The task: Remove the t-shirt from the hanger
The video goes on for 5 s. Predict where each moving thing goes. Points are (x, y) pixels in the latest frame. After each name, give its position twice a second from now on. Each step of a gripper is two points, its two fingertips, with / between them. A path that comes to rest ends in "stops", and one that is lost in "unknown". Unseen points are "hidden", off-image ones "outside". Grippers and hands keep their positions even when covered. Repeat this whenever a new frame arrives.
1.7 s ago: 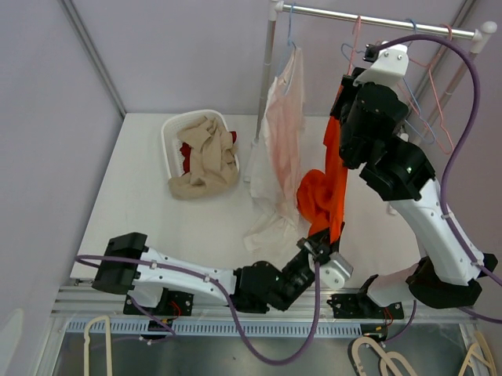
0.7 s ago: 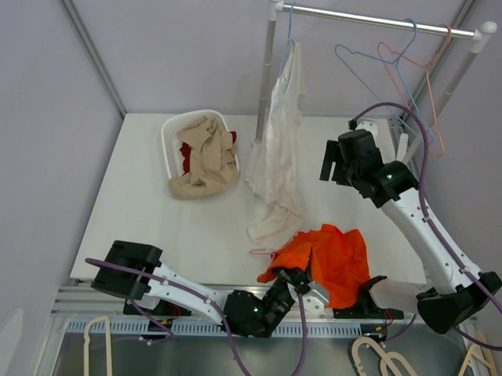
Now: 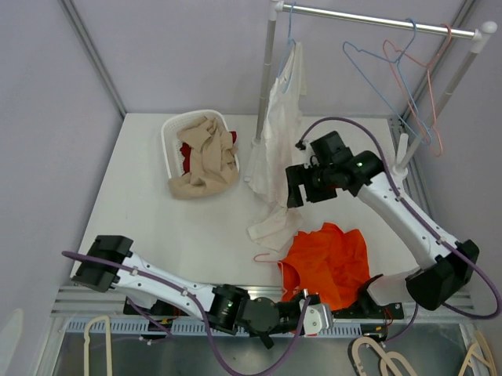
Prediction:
orange t-shirt: (326, 268) (323, 272) (321, 276) (318, 277) (316, 278) (316, 276) (321, 272) (317, 269) (281, 239) (170, 168) (183, 119)
pink wire hanger: (288, 274) (285, 278) (284, 280) (282, 281) (280, 282) (273, 275) (266, 234) (275, 179) (298, 136) (309, 110) (317, 90)
robot's left gripper: (341, 308)/(341, 308) (318, 311)/(318, 311) (311, 318)/(311, 318) (309, 319)/(309, 319) (308, 319)/(308, 319) (307, 318)/(307, 318) (308, 318)/(308, 318) (287, 287)/(287, 287) (262, 232)/(262, 232) (144, 97)/(144, 97) (199, 25)/(199, 25)
robot's right gripper: (288, 206)/(310, 201) (269, 244)/(286, 232) (263, 267)/(277, 253) (264, 271)/(273, 261) (267, 269)/(268, 268) (263, 259)/(263, 259) (255, 214)/(255, 214) (276, 152)/(276, 152) (315, 83)/(315, 83) (317, 72)/(317, 72) (320, 54)/(320, 54)

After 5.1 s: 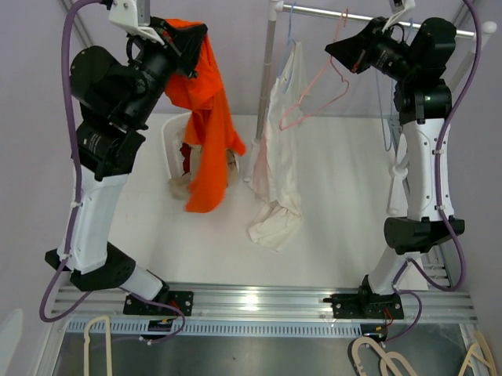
orange t-shirt: (204, 110) (206, 103) (207, 126) (208, 148) (210, 159) stops
pink wire hanger: (320, 84) (350, 61) (352, 70) (354, 78) (358, 80) (357, 79) (360, 78) (357, 78) (354, 78) (358, 78) (358, 78)
robot's left gripper: (203, 24)/(203, 24) (174, 11)/(174, 11) (177, 28)/(177, 28) (181, 95)/(181, 95) (202, 148)/(202, 148) (193, 156)/(212, 146) (198, 125)/(226, 119) (200, 114)/(231, 118) (208, 118)/(239, 124) (213, 120)/(244, 128) (223, 124)/(254, 135)
robot's right gripper: (329, 47)/(329, 47) (361, 24)/(361, 24) (357, 40)/(357, 40) (361, 49)/(363, 49) (362, 49)/(367, 50) (358, 50)/(379, 51) (301, 60)/(322, 60) (276, 71)/(295, 72) (275, 67)/(283, 67) (285, 65)/(285, 65) (288, 56)/(288, 56)

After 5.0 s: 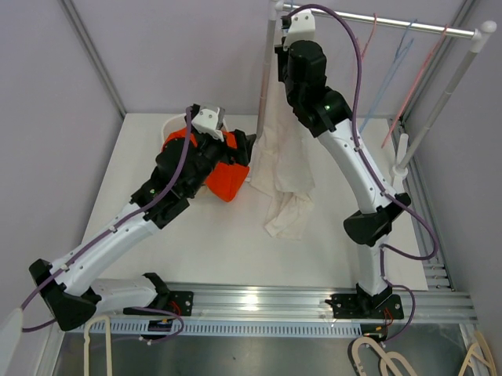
white t-shirt: (283, 151) (293, 145) (286, 153) (282, 160) (292, 168) (294, 171) (293, 172) (285, 159) (283, 153) (279, 148) (270, 149)
blue wire hanger: (285, 63) (300, 64) (298, 75) (293, 77) (306, 72) (312, 68) (315, 67) (315, 77) (326, 98) (336, 119) (342, 136)
robot's left gripper: (224, 124)/(255, 135) (253, 139)/(282, 162) (281, 177)/(304, 208) (294, 167)/(294, 167) (298, 205)/(298, 205) (296, 227)/(296, 227) (296, 230)/(296, 230) (251, 189)/(251, 189) (275, 143)/(275, 143) (264, 82)/(264, 82) (262, 89)/(262, 89)
robot's right gripper: (289, 55)/(289, 55) (304, 61)/(304, 61) (300, 78)/(300, 78) (293, 82)/(293, 82) (309, 74)/(309, 74) (319, 66)/(319, 66) (320, 60)/(320, 60) (318, 61)/(318, 61) (325, 80)/(325, 80) (329, 130)/(329, 130) (346, 129)/(346, 129)

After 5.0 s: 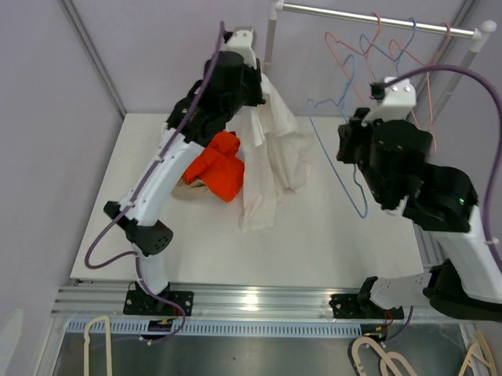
white t-shirt: (269, 149) (177, 118) (174, 102) (180, 91) (195, 136) (200, 144) (201, 148) (196, 150) (195, 153) stops
blue wire hanger: (343, 137) (333, 90) (332, 65) (338, 56) (331, 71) (334, 75) stops
robot's left gripper: (261, 83)/(261, 83) outside outside outside (191, 73)/(191, 73) (203, 99)/(203, 99) (197, 140)/(197, 140) (191, 146)/(191, 145) (178, 152)/(196, 137) (176, 128)/(198, 115) (185, 152)/(214, 144)
robot's right gripper: (341, 126)/(341, 126) (333, 79)/(333, 79) (334, 52)/(334, 52) (339, 46)/(339, 46) (328, 70)/(328, 70) (331, 73)/(331, 73) (334, 73)/(334, 73) (332, 72)/(340, 73) (330, 54)/(366, 59) (354, 43)/(394, 51) (337, 103)/(372, 107)

